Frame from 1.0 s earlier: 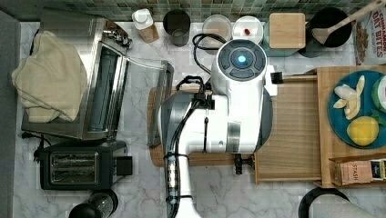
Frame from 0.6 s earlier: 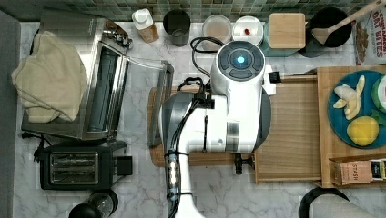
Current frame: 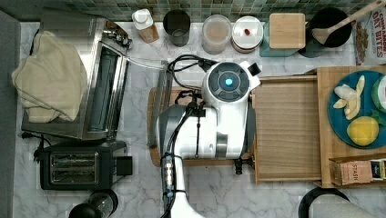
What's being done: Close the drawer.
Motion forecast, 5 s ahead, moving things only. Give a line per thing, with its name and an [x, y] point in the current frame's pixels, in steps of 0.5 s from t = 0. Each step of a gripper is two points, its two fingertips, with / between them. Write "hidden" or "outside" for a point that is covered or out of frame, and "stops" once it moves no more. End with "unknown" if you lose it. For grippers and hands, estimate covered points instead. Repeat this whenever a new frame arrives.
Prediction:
wooden drawer with black handle: [285, 129] [285, 129] [285, 129] [285, 129] [285, 129] [292, 129] [308, 128] [329, 128] [343, 127] [348, 127] [348, 127]
gripper: [219, 102]/[214, 101] [213, 108]/[208, 107] [215, 118]/[210, 118] [216, 128]/[211, 128] [223, 128]/[218, 128] [240, 126]/[235, 126] [251, 127]/[247, 128] [274, 126]/[269, 127] [292, 132]/[287, 132] stops

